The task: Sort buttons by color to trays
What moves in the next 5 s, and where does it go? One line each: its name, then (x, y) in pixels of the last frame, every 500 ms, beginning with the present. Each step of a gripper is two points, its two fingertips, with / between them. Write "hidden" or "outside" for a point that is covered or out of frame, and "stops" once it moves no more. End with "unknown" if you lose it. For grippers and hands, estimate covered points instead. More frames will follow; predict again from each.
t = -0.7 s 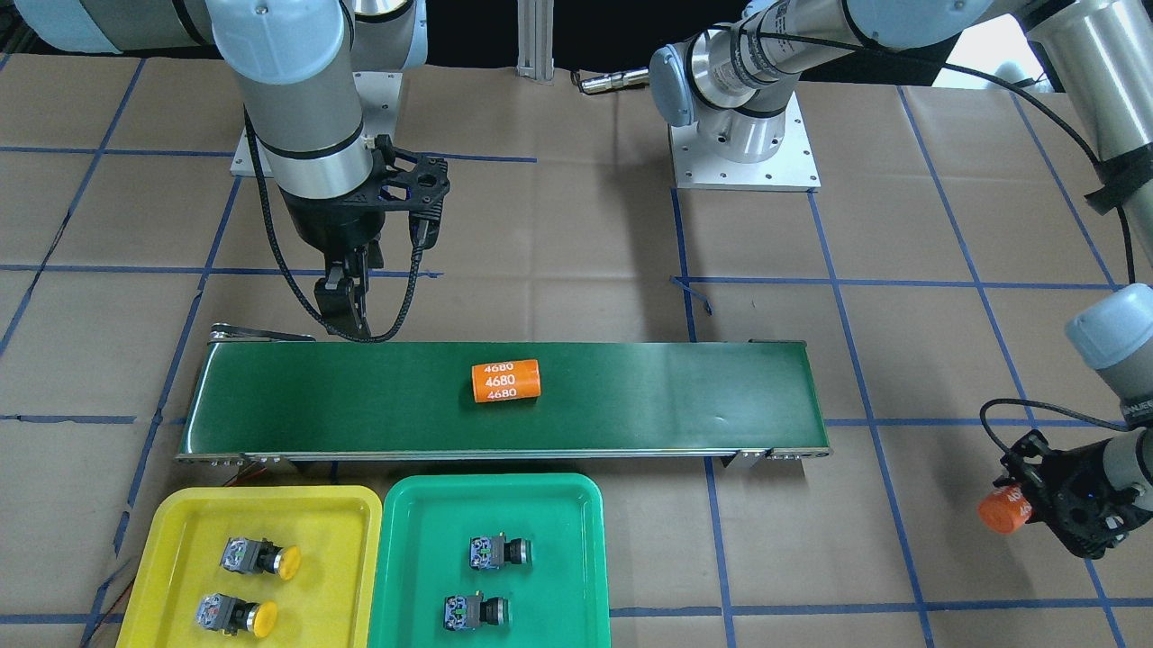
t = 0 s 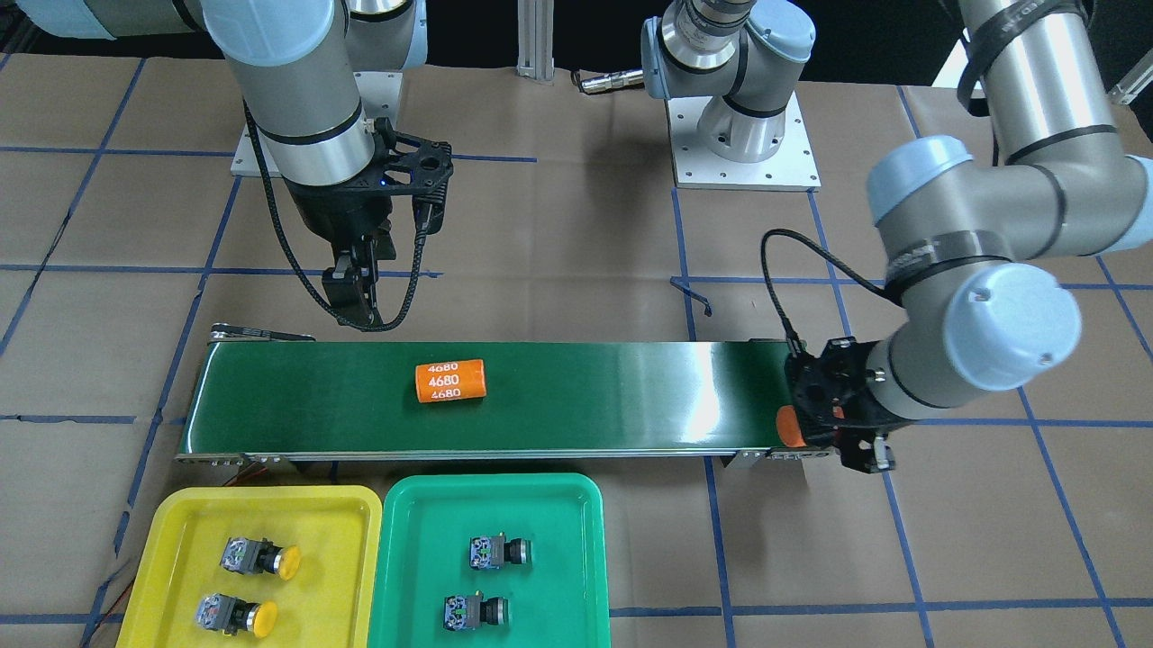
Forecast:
orange cylinder marked 4680: (450, 382) (410, 382) (370, 382) (330, 382) (291, 382) (250, 381) (206, 384) (152, 401) (112, 414) stops
orange cylinder marked 4680: (805, 423) (763, 409) (721, 394) (683, 388) (646, 387) (608, 387) (568, 387) (528, 387) (490, 387) (457, 387) (424, 387)
robot's left gripper: (845, 452)/(832, 413) (759, 409)/(752, 373) (740, 409)/(732, 363) (760, 402)/(727, 340) (794, 318)/(726, 277) (827, 275)/(742, 258) (824, 269)/(737, 264) (824, 264)/(737, 259) (829, 254)/(741, 250) (834, 243)/(745, 240) (833, 245)/(745, 241)
robot's right gripper: (386, 262)/(372, 328) (385, 255)/(372, 322) (393, 253)/(382, 321) (397, 253)/(386, 321) (395, 253)/(371, 320) (371, 251)/(306, 307) (317, 207)/(218, 230) (297, 155)/(196, 154) (312, 168)/(216, 167) (315, 189)/(222, 183) (312, 196)/(219, 189)

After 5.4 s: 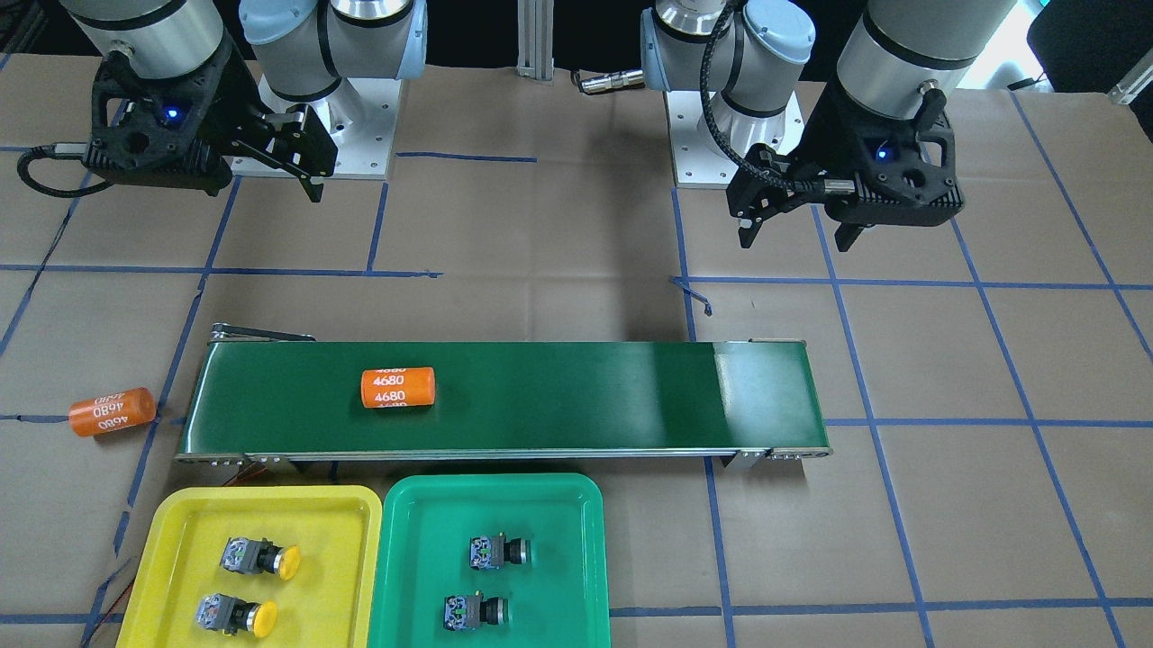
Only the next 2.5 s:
orange cylinder marked 4680: (398, 387) (343, 387) (297, 387) (256, 387) (212, 390) (158, 401)

